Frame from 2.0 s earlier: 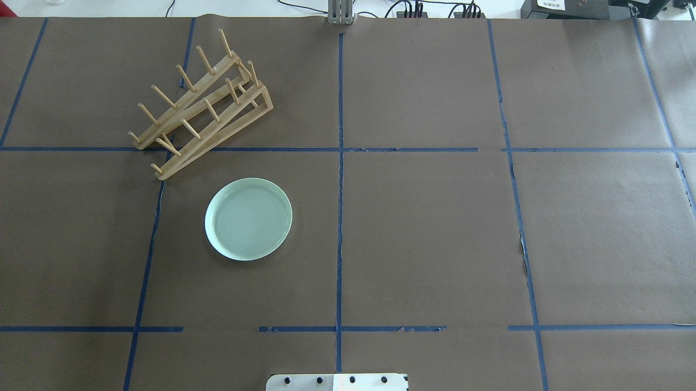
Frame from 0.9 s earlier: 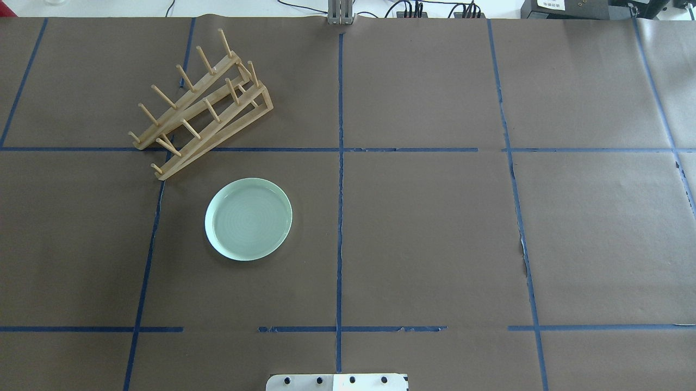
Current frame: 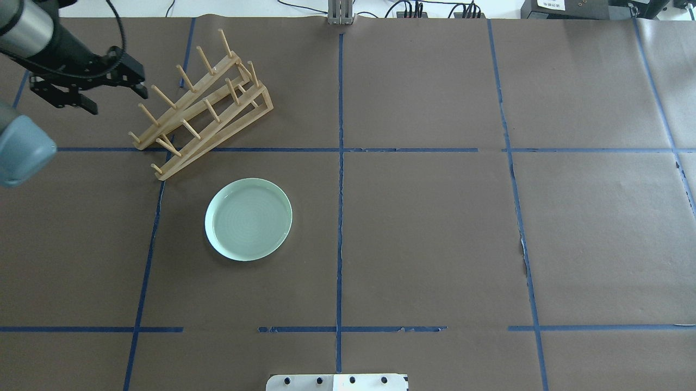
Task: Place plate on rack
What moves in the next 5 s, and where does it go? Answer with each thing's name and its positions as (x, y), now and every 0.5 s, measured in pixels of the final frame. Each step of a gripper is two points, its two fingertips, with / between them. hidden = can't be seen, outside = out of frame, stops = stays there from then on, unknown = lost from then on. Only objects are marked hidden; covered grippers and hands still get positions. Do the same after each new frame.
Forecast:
pale green plate: (249, 219) (249, 219) (249, 219) (249, 219) (249, 219) (249, 219) (246, 218) (255, 187) (279, 126) (299, 66) (263, 29)
robot's left gripper: (97, 109)/(144, 95) (208, 144)/(253, 127) (252, 181)/(290, 168) (267, 200)/(297, 190) (274, 200)/(293, 194) (274, 201)/(289, 196) (273, 202)/(285, 198) (286, 197)/(287, 196) (311, 136)/(312, 136) (322, 16)/(323, 15) outside

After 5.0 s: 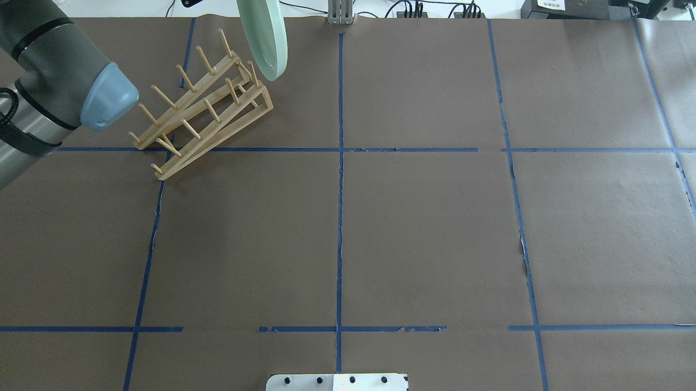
pale green plate: (262, 28) (234, 4) (215, 11) (210, 23) (215, 38) (220, 51) (223, 52) stops
robot's left gripper: outside outside outside outside outside (210, 17)/(210, 16) (211, 38)/(214, 21) (200, 62)/(214, 26) (145, 101)/(177, 77) (22, 109)/(67, 105) outside

